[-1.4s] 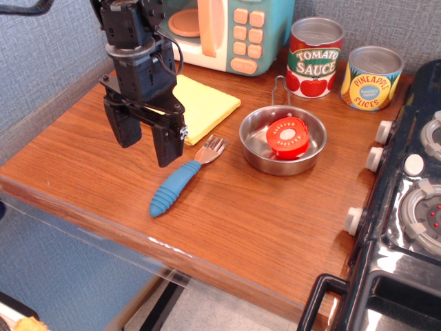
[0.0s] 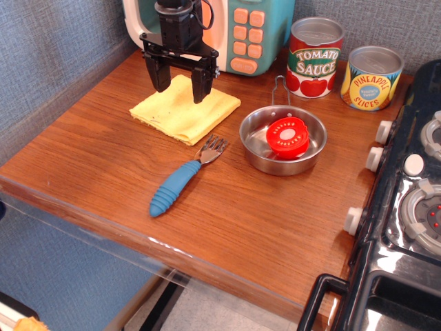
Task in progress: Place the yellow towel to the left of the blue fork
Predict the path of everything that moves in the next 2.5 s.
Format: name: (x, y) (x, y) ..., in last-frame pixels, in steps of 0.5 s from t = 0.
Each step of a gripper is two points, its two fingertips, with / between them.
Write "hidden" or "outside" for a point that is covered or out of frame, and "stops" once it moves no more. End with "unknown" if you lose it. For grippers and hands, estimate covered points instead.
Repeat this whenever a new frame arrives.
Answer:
yellow towel: (185, 109) (175, 120) (164, 131) (148, 141) (127, 151) (111, 159)
black robot gripper: (162, 90)/(199, 101) (153, 106)/(190, 118) (144, 122)/(180, 136) (126, 124)/(162, 137) (101, 116)/(139, 127) (81, 110)/(120, 119)

